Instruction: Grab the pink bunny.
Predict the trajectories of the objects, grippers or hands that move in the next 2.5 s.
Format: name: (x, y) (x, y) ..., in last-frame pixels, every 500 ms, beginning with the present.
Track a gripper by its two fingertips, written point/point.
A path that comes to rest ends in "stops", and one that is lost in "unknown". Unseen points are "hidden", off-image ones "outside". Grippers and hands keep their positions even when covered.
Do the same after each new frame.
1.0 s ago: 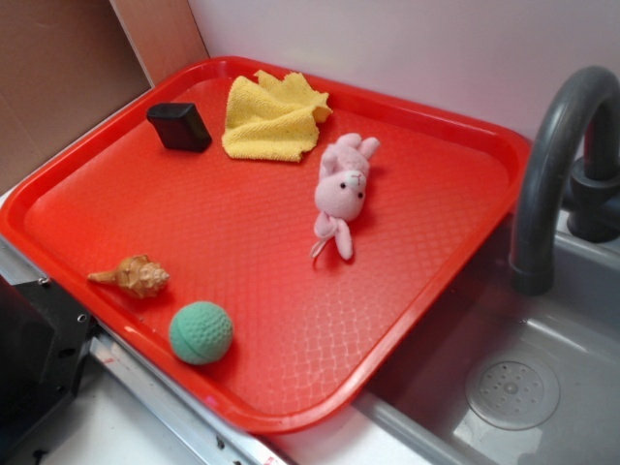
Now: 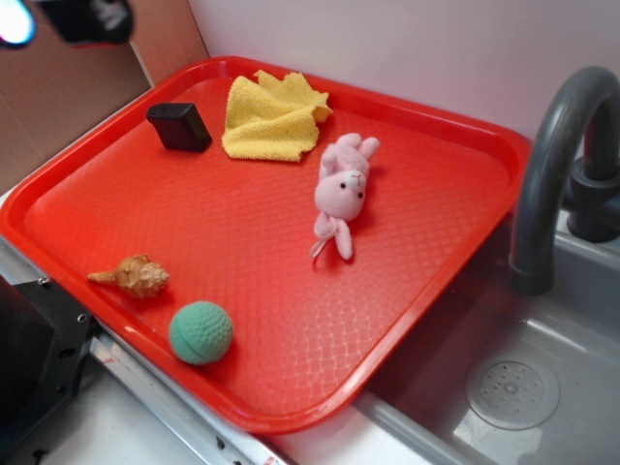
robot's right gripper: (35, 37)/(115, 29) (179, 53)/(263, 37) (272, 113)/(356, 112) (307, 167)/(386, 175) (315, 194)/(386, 207) (331, 197)/(381, 206)

